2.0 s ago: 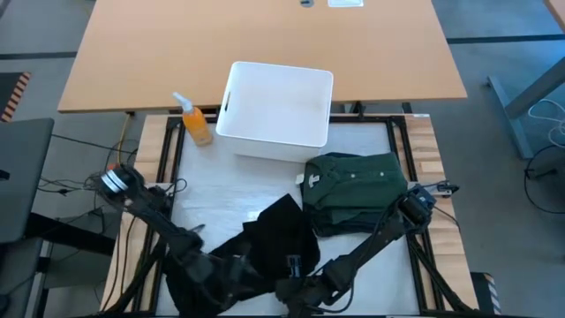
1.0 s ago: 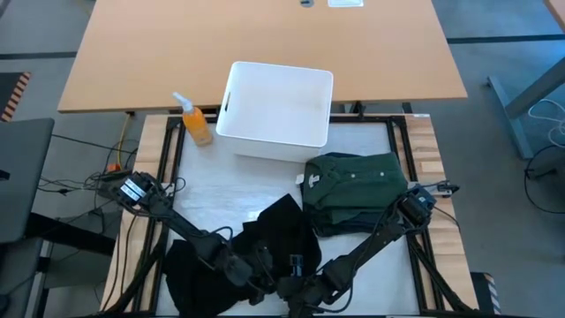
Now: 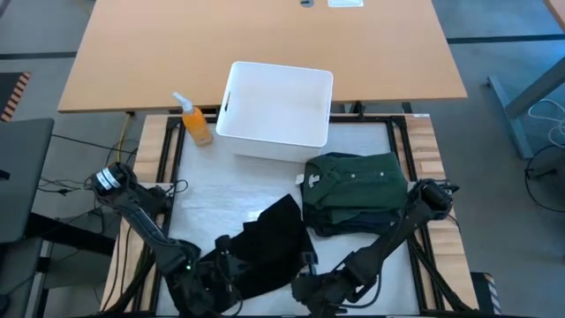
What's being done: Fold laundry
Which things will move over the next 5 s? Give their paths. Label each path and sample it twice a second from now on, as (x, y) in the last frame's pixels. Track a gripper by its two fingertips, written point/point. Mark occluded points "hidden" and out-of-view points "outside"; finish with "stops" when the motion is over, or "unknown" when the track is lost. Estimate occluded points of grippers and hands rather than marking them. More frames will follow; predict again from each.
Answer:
robot's left gripper: (254, 265)/(254, 265) (242, 274)/(242, 274) (237, 287)/(237, 287) (238, 290)/(238, 290) (237, 291)/(237, 291) (236, 292)/(236, 293) (235, 295)/(235, 295) (234, 294)/(234, 294) (234, 294)/(234, 294) (233, 293)/(234, 295) (234, 294)/(234, 306)
robot's right gripper: (292, 294)/(292, 289) (290, 272)/(289, 258) (279, 240)/(276, 229) (280, 217)/(273, 210) (281, 213)/(275, 207) (287, 214)/(287, 213) (282, 210)/(277, 205) (286, 211)/(278, 203) (289, 211)/(288, 210) (300, 218)/(300, 218) (305, 230)/(305, 230)

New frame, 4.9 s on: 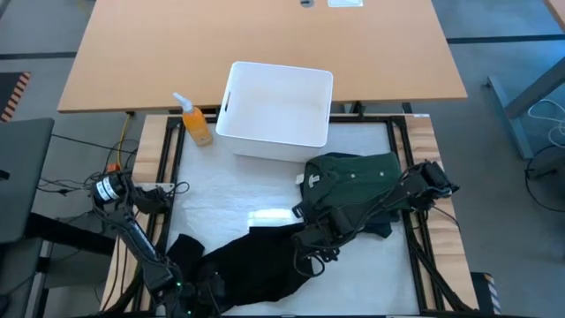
black shirt: (247, 266) (247, 266) (247, 266) (256, 242) (265, 219) (269, 157) (259, 212) (250, 240) (246, 244) stops
robot's left gripper: (232, 295)/(232, 307) (244, 278)/(246, 290) (249, 279)/(250, 290) (251, 285)/(251, 285) (242, 209)/(242, 209) (206, 141)/(206, 141) (201, 241)/(201, 241) (168, 278)/(168, 278) (166, 279)/(166, 279) (175, 276)/(176, 277) (168, 274)/(169, 285)
robot's right gripper: (305, 230)/(305, 230) (305, 229)/(305, 228) (305, 227)/(305, 226) (310, 218)/(309, 218) (336, 150)/(336, 150) (392, 122)/(392, 122) (304, 211)/(304, 210) (296, 269)/(294, 265) (286, 214)/(284, 204) (279, 233)/(273, 223) (276, 231)/(272, 222)

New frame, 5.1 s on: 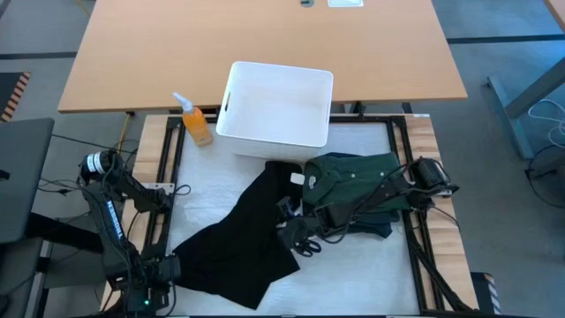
robot's left gripper: (168, 274)/(170, 286) (200, 271)/(198, 285) (240, 253)/(240, 266) (258, 252)/(257, 265) (261, 241)/(264, 253) (260, 240)/(262, 245) (256, 244)/(256, 244) (255, 271)/(253, 280) (261, 271)/(258, 282) (261, 274)/(258, 284) (259, 282)/(259, 282)
robot's right gripper: (277, 230)/(273, 221) (272, 225)/(269, 217) (267, 219)/(266, 218) (272, 229)/(271, 223) (280, 242)/(279, 234) (285, 247)/(284, 239) (290, 255)/(290, 247) (288, 261)/(288, 253) stops

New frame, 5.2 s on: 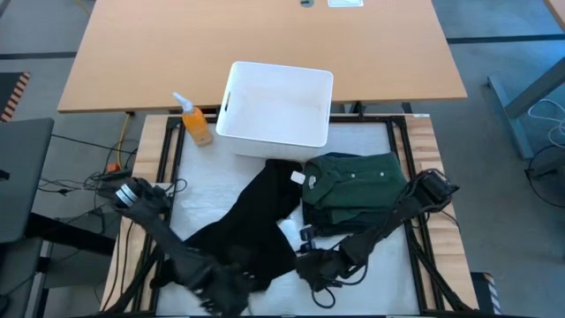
black shirt: (244, 239) (242, 240) (241, 240) (240, 242) (240, 244) (246, 245) (252, 247) (258, 246) (262, 242) (265, 238) (265, 238)
robot's left gripper: (240, 282)/(240, 282) (186, 293)/(186, 293) (161, 289)/(161, 289) (163, 291)/(163, 291) (160, 294)/(160, 294) (153, 259)/(153, 259) (145, 242)/(145, 242) (176, 214)/(176, 214) (189, 185)/(189, 185) (210, 188)/(210, 188) (213, 187)/(213, 187)
robot's right gripper: (294, 259)/(293, 252) (286, 221)/(286, 212) (257, 213)/(259, 199) (252, 207)/(257, 196) (256, 178)/(256, 178) (318, 171)/(318, 170) (367, 237)/(367, 236) (336, 194)/(337, 192) (345, 199)/(347, 192) (337, 255)/(342, 242) (346, 249)/(351, 241)

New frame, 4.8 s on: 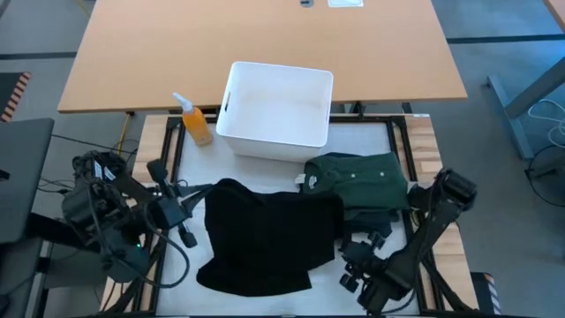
black shirt: (265, 238) (265, 238) (265, 238) (265, 241) (265, 246) (259, 258) (272, 254) (275, 216) (278, 190) (284, 207) (287, 217)
robot's left gripper: (213, 187)/(213, 187) (215, 183)/(215, 183) (216, 185)/(216, 185) (217, 186)/(217, 186) (217, 203)/(217, 203) (122, 254)/(122, 254) (60, 209)/(60, 209) (156, 109)/(156, 109) (154, 98)/(154, 98) (205, 200)/(205, 200) (204, 244)/(204, 244)
robot's right gripper: (342, 255)/(348, 247) (340, 244)/(347, 237) (336, 231)/(348, 224) (348, 232)/(351, 231) (353, 228)/(353, 228) (374, 235)/(374, 235) (429, 199)/(429, 199) (353, 137)/(353, 137) (364, 104)/(364, 104) (361, 211)/(361, 211) (371, 236)/(371, 235)

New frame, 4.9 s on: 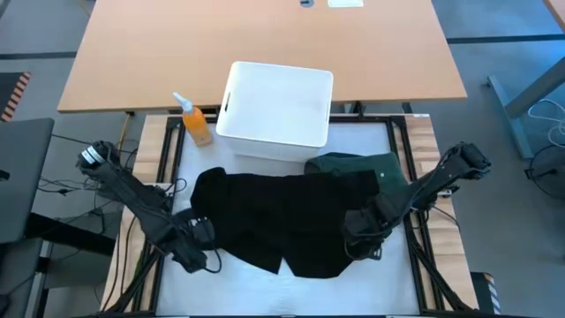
black shirt: (287, 217) (287, 217) (287, 217) (289, 219) (284, 236) (284, 236) (283, 245) (278, 252) stops
robot's left gripper: (202, 242)/(202, 242) (197, 245)/(198, 250) (200, 220)/(202, 228) (209, 232)/(211, 237) (194, 286)/(195, 288) (203, 289)/(203, 289) (200, 299)/(200, 299) (178, 307)/(178, 307) (185, 302)/(185, 302) (211, 286)/(209, 295) (215, 280)/(212, 296)
robot's right gripper: (372, 236)/(372, 236) (374, 237)/(376, 232) (388, 252)/(390, 247) (345, 262)/(346, 256) (318, 287)/(318, 281) (308, 279)/(309, 272) (312, 290)/(312, 284) (324, 294)/(324, 288) (351, 254)/(352, 248) (363, 252)/(364, 247) (362, 250)/(364, 244)

